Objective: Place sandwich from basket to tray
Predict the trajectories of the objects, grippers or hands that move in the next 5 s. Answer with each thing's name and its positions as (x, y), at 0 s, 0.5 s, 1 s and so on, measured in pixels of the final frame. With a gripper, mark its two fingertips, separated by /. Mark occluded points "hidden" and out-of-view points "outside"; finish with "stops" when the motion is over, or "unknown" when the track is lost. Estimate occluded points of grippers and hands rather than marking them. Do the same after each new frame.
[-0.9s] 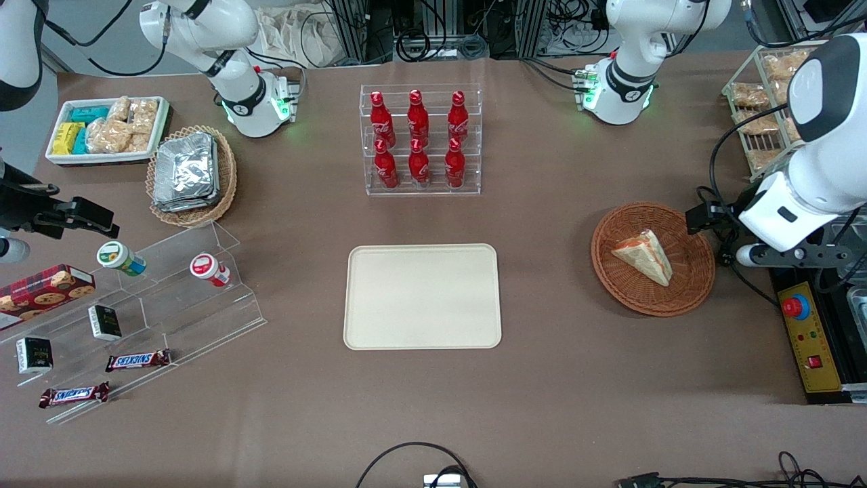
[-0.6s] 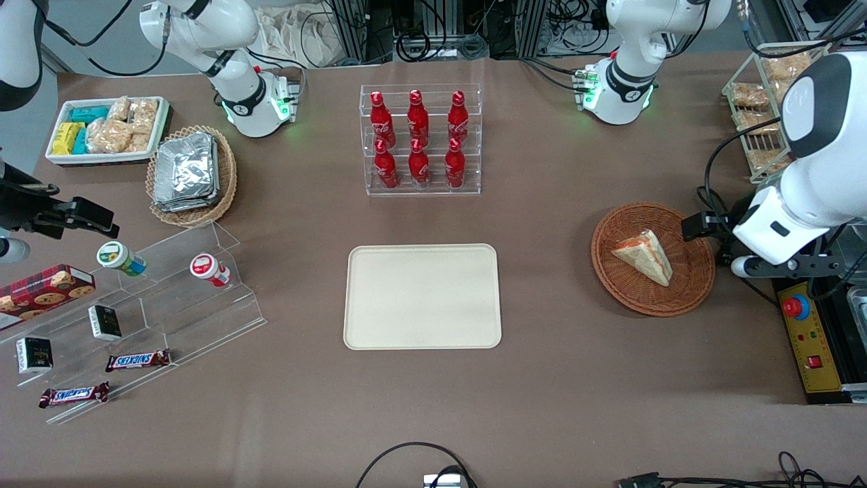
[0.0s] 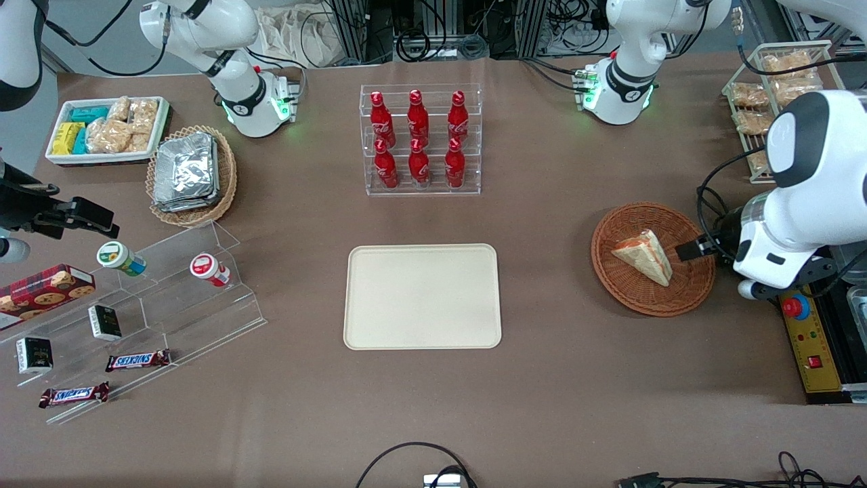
triangular sandwich: (645, 256) (645, 256) (645, 256) (645, 256) (645, 258) (650, 261) (661, 264) hidden hidden hidden (481, 286)
gripper: (683, 252)/(726, 234) (663, 260)/(692, 232) (653, 259)/(673, 229) (639, 265)/(658, 236) (638, 263)/(653, 239) (646, 261)/(652, 250) (665, 259)/(670, 252) (591, 254)/(598, 252) (503, 279)/(509, 279) (481, 276)/(494, 275) (474, 279)/(511, 274)

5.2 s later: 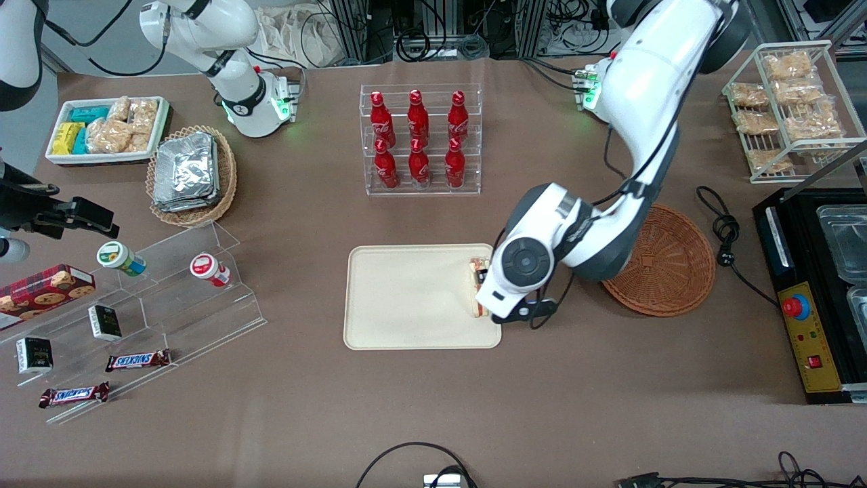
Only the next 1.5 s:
gripper: (492, 278)/(530, 270) (540, 249)/(579, 238) (598, 229)/(641, 221) (658, 219)/(704, 211)

